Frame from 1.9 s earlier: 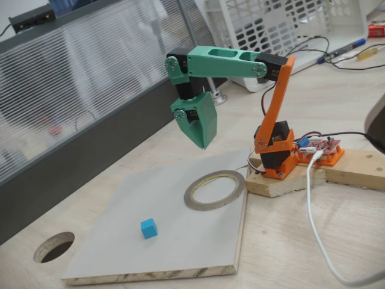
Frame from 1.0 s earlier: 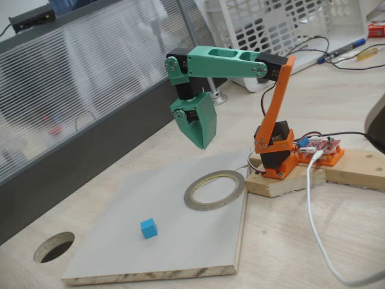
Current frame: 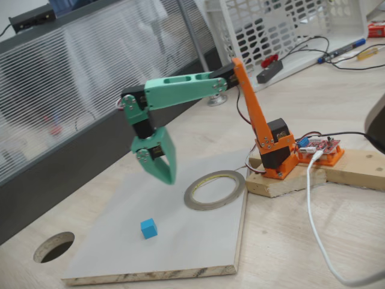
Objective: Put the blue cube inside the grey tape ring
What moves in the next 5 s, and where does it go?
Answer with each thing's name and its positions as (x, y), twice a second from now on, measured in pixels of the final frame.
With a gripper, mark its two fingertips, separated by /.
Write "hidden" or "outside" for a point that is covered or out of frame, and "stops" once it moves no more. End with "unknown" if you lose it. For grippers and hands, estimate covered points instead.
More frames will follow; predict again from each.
blue cube: (149, 229) (149, 229) (149, 229) (149, 229) (149, 229) (150, 228) (157, 225) (156, 226) (156, 225) (159, 197) (178, 180)
gripper: (177, 193)/(177, 192) (168, 212)/(168, 211) (160, 216)/(166, 196) (169, 229)/(172, 202) (170, 230)/(173, 203) (170, 232)/(172, 210) (171, 234)/(172, 222) (167, 237)/(168, 226) (163, 239)/(164, 232) (162, 211)/(165, 205) (181, 188)/(184, 183)

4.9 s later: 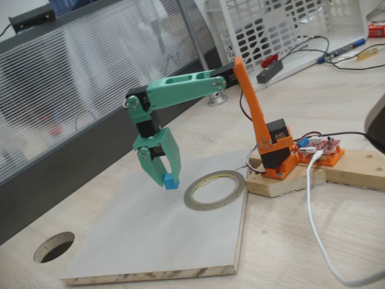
blue cube: (171, 181) (205, 173) (210, 178) (211, 178) (212, 179) (211, 179) (213, 181) (216, 183) stops
gripper: (174, 191)/(178, 186) (206, 184)/(209, 179) (211, 189)/(214, 183) (213, 186)/(216, 181) (216, 188)/(220, 182) (209, 189)/(213, 184) (209, 189)/(213, 183) (221, 193)/(225, 188) (226, 191)/(235, 175) (219, 177)/(229, 162) (219, 157)/(230, 142)

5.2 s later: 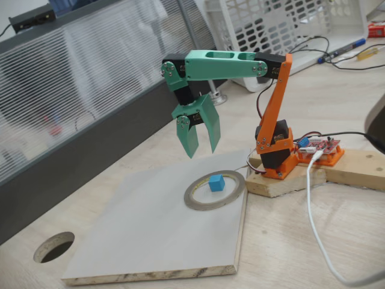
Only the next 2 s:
gripper: (220, 158)/(230, 142) (218, 157)/(224, 149) (211, 153)/(212, 153) stops

